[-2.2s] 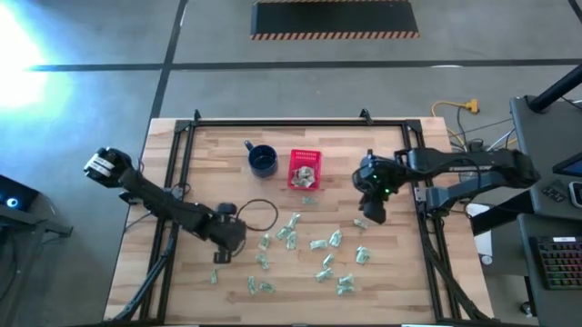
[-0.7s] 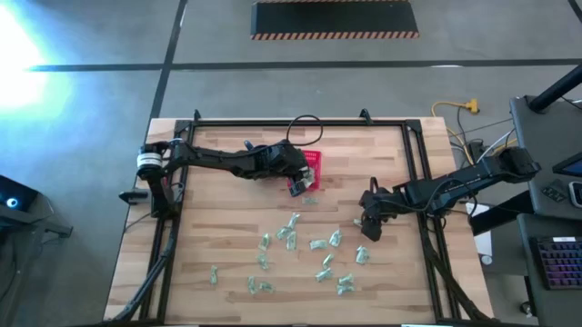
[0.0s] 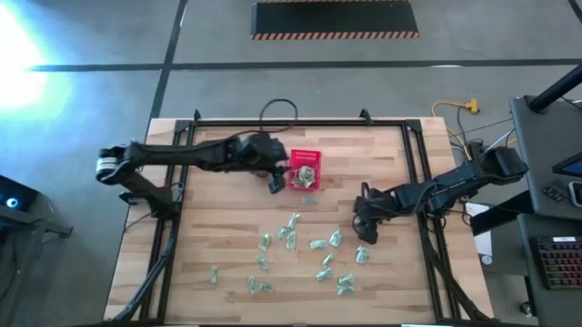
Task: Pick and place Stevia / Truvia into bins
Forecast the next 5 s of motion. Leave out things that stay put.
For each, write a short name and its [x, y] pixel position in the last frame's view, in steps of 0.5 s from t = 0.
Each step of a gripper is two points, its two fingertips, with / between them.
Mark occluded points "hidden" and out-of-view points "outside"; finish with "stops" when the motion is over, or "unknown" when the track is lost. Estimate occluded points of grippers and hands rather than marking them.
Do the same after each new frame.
green sweetener packet: [359, 223] hidden hidden [307, 174] [300, 174] stops
robot's left gripper: [289, 159]/[292, 167] [252, 182]/[255, 189] [234, 222]/[235, 230] [225, 247]/[227, 255] [217, 262]/[219, 270] [211, 274]/[210, 283] [216, 273]/[213, 281] [225, 274]/[223, 283] [224, 269]/[221, 278] [221, 270]/[220, 271] [227, 266]/[227, 266]
robot's right gripper: [358, 227]/[360, 219] [357, 221]/[357, 220] [329, 209]/[329, 209] [317, 174]/[317, 174] [299, 172]/[299, 172] [299, 170]/[301, 161] [310, 171]/[312, 161] [316, 177]/[318, 167] [317, 185]/[319, 175] stops

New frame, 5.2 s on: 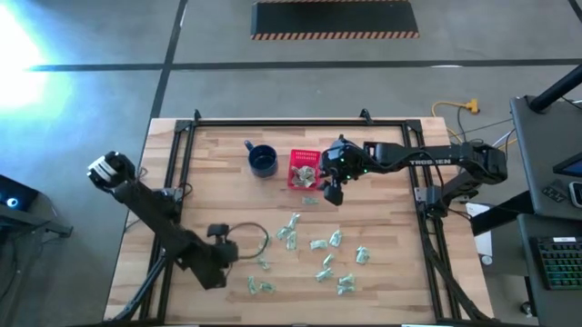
green sweetener packet: [362, 255] [362, 255] [362, 255] [362, 255] [362, 255] [361, 254] [359, 248] [355, 237] [335, 200] [318, 170] [310, 170]
robot's left gripper: [237, 259]/[237, 259] [267, 215]/[267, 215] [299, 177]/[299, 177] [310, 171]/[310, 171] [307, 165]/[309, 172] [301, 153]/[303, 163] [290, 157]/[293, 167] [282, 184]/[284, 193] [268, 214]/[267, 224] [257, 232]/[257, 241] [262, 232]/[264, 242]
robot's right gripper: [317, 189]/[319, 179] [341, 202]/[343, 192] [356, 219]/[357, 209] [363, 244]/[362, 233] [366, 257]/[365, 247] [364, 259]/[364, 249] [363, 254]/[363, 252] [358, 245]/[358, 245] [336, 195]/[336, 195] [323, 171]/[323, 171] [312, 161]/[313, 161]

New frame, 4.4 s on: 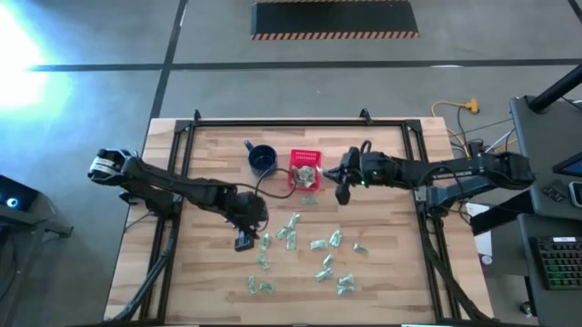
green sweetener packet: [319, 170] [311, 170] [306, 170] stops
green sweetener packet: [360, 249] [360, 249] [360, 249] [360, 249] [360, 249] [360, 249] [360, 249] [360, 249] [360, 249] [358, 246] [348, 236]
green sweetener packet: [265, 242] [265, 242] [265, 242] [265, 242] [265, 242] hidden hidden [306, 174] stops
robot's left gripper: [259, 227]/[259, 237] [263, 234]/[264, 244] [263, 233]/[265, 243] [265, 237]/[266, 247] [265, 239]/[265, 239] [285, 223]/[285, 223] [299, 176]/[299, 176] [303, 172]/[304, 177] [300, 163]/[302, 173] [281, 166]/[284, 176] [247, 191]/[249, 201]
robot's right gripper: [324, 174]/[324, 173] [315, 160]/[315, 160] [309, 168]/[311, 162] [328, 168]/[328, 161] [357, 183]/[358, 178] [383, 220]/[382, 216] [371, 238]/[371, 234] [368, 240]/[369, 236] [365, 252]/[366, 244] [360, 250]/[361, 241] [354, 240]/[354, 239]

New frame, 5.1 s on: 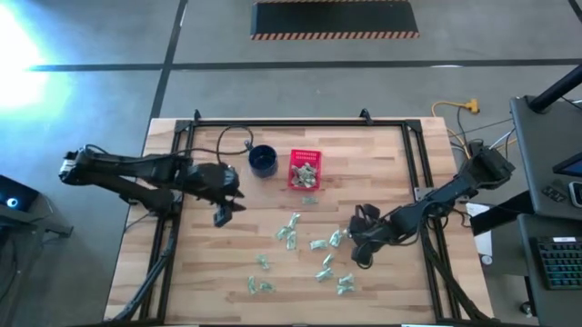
green sweetener packet: [346, 233] [328, 198] [310, 163] [304, 162] [299, 161] [299, 161] [299, 161] [299, 161] [299, 161] [299, 161] hidden
green sweetener packet: [283, 233] [283, 233] [283, 233] [283, 233] [283, 233] [283, 233] [284, 232] [286, 231] hidden [304, 167] [308, 167]
robot's left gripper: [245, 196]/[246, 207] [261, 215]/[263, 224] [280, 225]/[281, 234] [283, 226]/[284, 235] [281, 225]/[281, 235] [282, 223]/[281, 233] [287, 229]/[286, 238] [282, 228]/[282, 228] [297, 192]/[297, 192] [299, 158]/[299, 158] [305, 161]/[306, 166]
robot's right gripper: [350, 236]/[350, 236] [322, 195]/[322, 195] [314, 166]/[314, 166] [308, 169]/[309, 168] [308, 172]/[310, 165] [328, 180]/[329, 173] [354, 187]/[355, 181] [376, 223]/[376, 218] [356, 241]/[356, 236] [341, 243]/[341, 236] [335, 243]/[335, 234]

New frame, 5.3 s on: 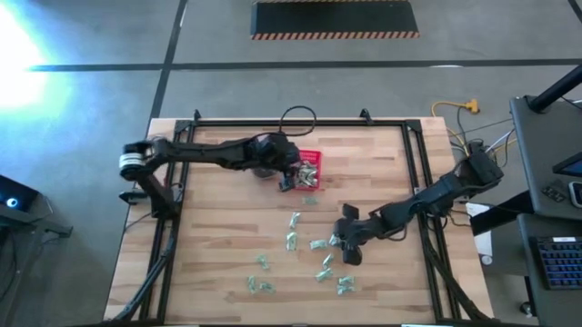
green sweetener packet: [336, 238] [336, 238] [338, 238] [338, 239] [338, 239] [336, 233] [333, 219] [315, 177] [304, 164] stops
robot's left gripper: [300, 159]/[302, 167] [275, 166]/[276, 174] [257, 182]/[258, 191] [260, 187]/[261, 196] [261, 189]/[262, 197] [261, 189]/[262, 197] [260, 190]/[261, 198] [262, 191]/[263, 199] [265, 192]/[266, 200] [274, 200]/[274, 208] [291, 211]/[290, 218]
robot's right gripper: [333, 244]/[334, 234] [336, 241]/[336, 236] [338, 235]/[338, 235] [339, 236]/[339, 235] [340, 243]/[339, 232] [340, 238]/[340, 233] [333, 225]/[333, 225] [317, 176]/[317, 176] [309, 158]/[309, 157] [306, 169]/[308, 161] [331, 189]/[331, 181]

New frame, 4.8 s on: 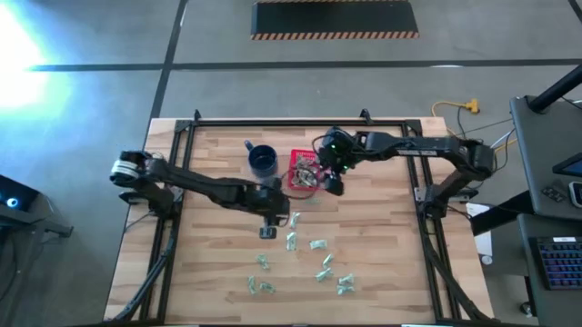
green sweetener packet: [295, 220] [295, 220] [295, 220] [295, 220] hidden hidden hidden hidden hidden [303, 165] [303, 165]
robot's left gripper: [286, 209]/[286, 216] [293, 210]/[291, 217] [294, 216]/[289, 222] [297, 217]/[292, 222] [297, 218]/[292, 224] [292, 219]/[289, 225] [291, 221]/[291, 222] [307, 197]/[307, 197] [302, 162]/[302, 163] [297, 156]/[298, 165] [275, 161]/[278, 172]
robot's right gripper: [319, 182]/[319, 174] [347, 197]/[347, 190] [358, 204]/[359, 197] [357, 205]/[359, 198] [357, 206]/[359, 199] [357, 206]/[359, 199] [357, 206]/[359, 199] [357, 206]/[359, 199] [357, 205]/[359, 198] [340, 209]/[340, 201] [318, 212]/[319, 204]

